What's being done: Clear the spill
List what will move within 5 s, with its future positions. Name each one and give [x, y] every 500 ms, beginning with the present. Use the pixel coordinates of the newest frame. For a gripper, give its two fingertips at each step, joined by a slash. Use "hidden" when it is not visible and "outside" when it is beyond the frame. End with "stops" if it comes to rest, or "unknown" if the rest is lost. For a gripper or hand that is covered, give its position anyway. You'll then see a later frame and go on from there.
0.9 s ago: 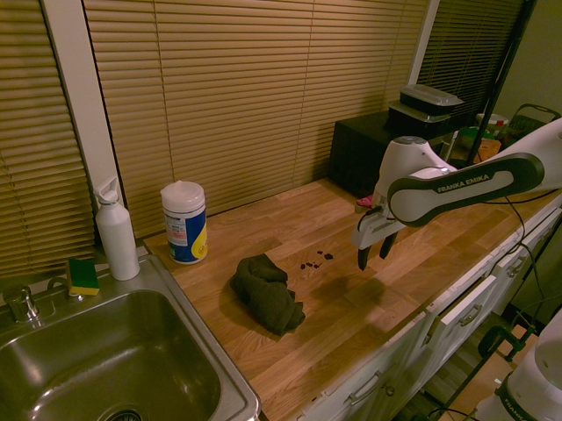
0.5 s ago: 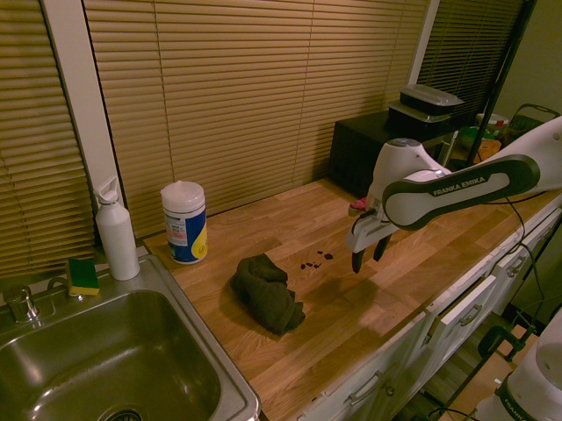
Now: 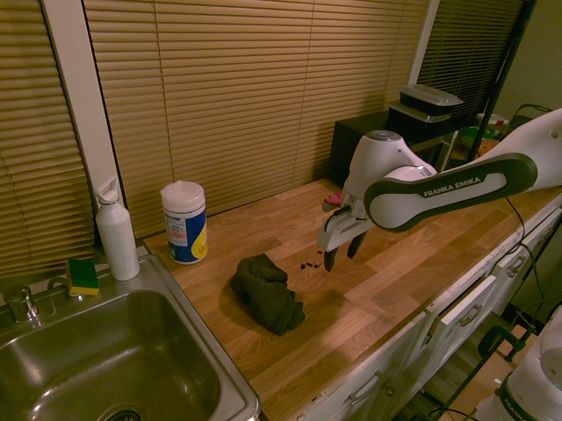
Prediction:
dark green towel: [268, 294] [268, 294] [268, 294] [268, 294] [268, 294] [268, 294] [270, 292] [276, 287] [297, 273] [317, 259] [333, 252]
gripper: [351, 254]/[331, 266] [320, 253]/[298, 265] [291, 254]/[268, 268] [267, 266]/[243, 283] [261, 274]/[236, 291] [261, 276]/[237, 292] [260, 275]/[248, 283] [270, 265]/[264, 268] [294, 252]/[289, 254] [317, 240]/[312, 242] [344, 230]/[339, 231]

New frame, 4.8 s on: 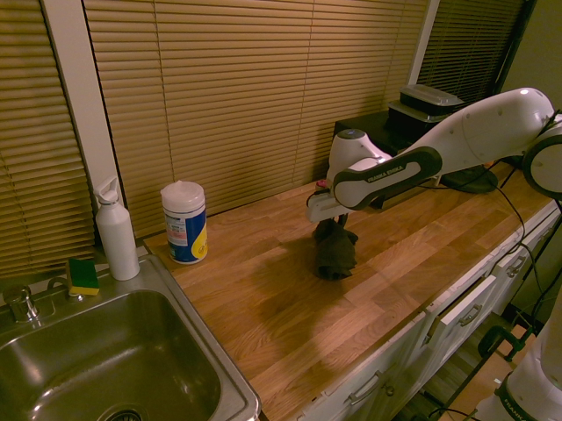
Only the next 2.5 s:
dark green towel: [335, 249] [329, 256] [320, 264] [294, 284] [272, 295] [265, 298]
gripper: [334, 233]/[329, 235] [343, 230]/[338, 231] [313, 246]/[309, 249] [279, 269]/[274, 272] [252, 282]/[247, 286] [251, 281]/[245, 285]

